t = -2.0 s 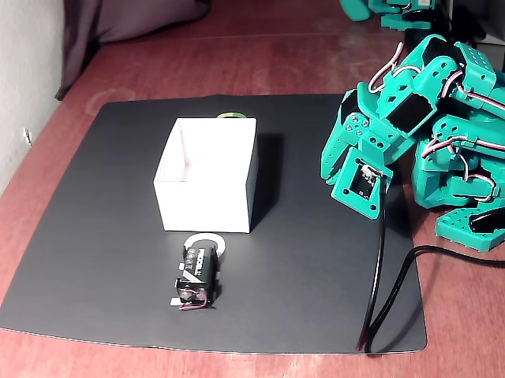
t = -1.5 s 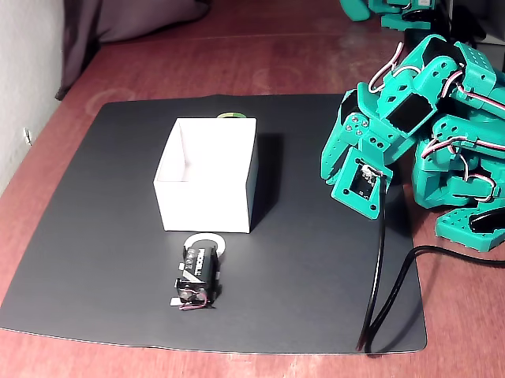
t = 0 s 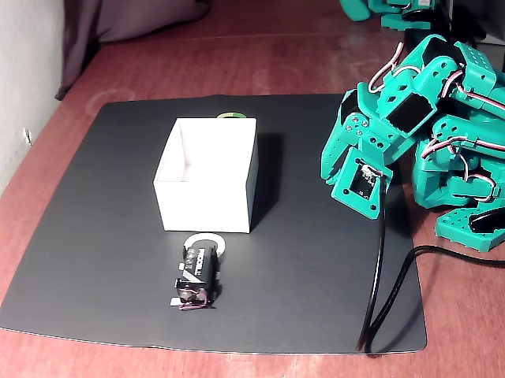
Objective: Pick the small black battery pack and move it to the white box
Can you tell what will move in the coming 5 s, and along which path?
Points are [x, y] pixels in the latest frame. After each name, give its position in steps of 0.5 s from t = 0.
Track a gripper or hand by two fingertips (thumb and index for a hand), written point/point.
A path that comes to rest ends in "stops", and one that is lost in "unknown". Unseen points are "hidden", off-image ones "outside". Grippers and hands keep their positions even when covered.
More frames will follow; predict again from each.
gripper: [315, 179]/[315, 179] [315, 179]/[315, 179] [315, 180]/[315, 179] [311, 177]/[311, 177] [304, 157]/[304, 157] [240, 144]/[240, 144] [200, 192]/[200, 191] [190, 230]/[192, 227] [187, 254]/[196, 238] [194, 273]/[202, 256] [201, 283]/[209, 266]

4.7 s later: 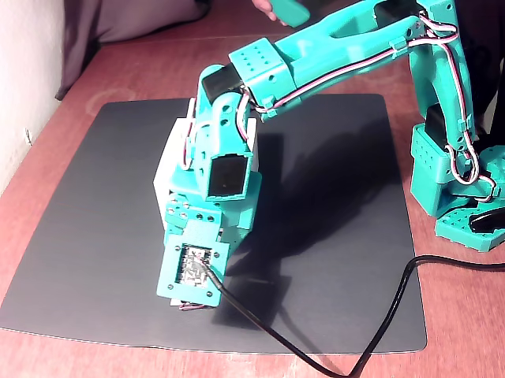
small black battery pack: [197, 277] hidden hidden hidden hidden hidden hidden hidden hidden hidden [169, 200]
operator's hand: outside [276, 1]/[236, 7] [284, 3]/[238, 10] [287, 4]/[239, 11] [288, 4]/[242, 12] [291, 6]/[250, 16] [294, 8]/[255, 19] [292, 4]/[254, 15] [284, 1]/[251, 4] outside outside
gripper: [196, 276]/[204, 259] [207, 287]/[213, 269] [204, 290]/[212, 272] [199, 294]/[209, 278] [199, 292]/[207, 275] [199, 292]/[206, 278] [208, 291]/[214, 278] [207, 290]/[213, 277] [207, 284]/[212, 271] [195, 269]/[198, 256] [169, 226]/[168, 213]

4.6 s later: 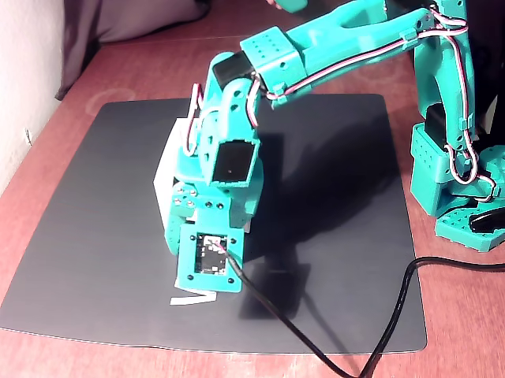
small black battery pack: hidden [169, 200] [174, 134] [192, 120] [198, 137] hidden hidden hidden hidden hidden hidden
gripper: [191, 264]/[193, 251] [162, 206]/[162, 194] [160, 113]/[166, 104] [189, 126]/[196, 117] [194, 144]/[201, 136] [186, 159]/[192, 150] [195, 178]/[201, 168] [196, 179]/[202, 169] [196, 179]/[201, 169] [195, 178]/[200, 167] [165, 159]/[171, 149]

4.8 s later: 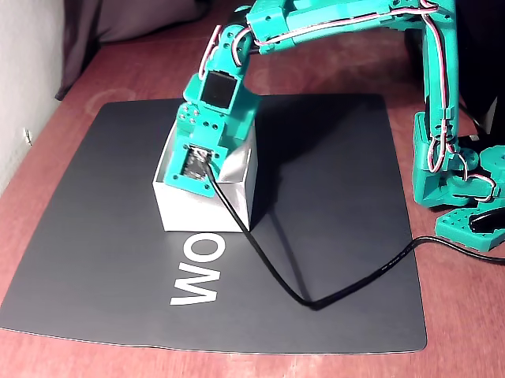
gripper: [189, 174]/[195, 163] [154, 155]/[161, 145] [136, 147]/[142, 137] [215, 203]/[213, 190] [283, 196]/[280, 184] [298, 162]/[301, 152] [313, 170]/[313, 169] [316, 183]/[316, 183] stops

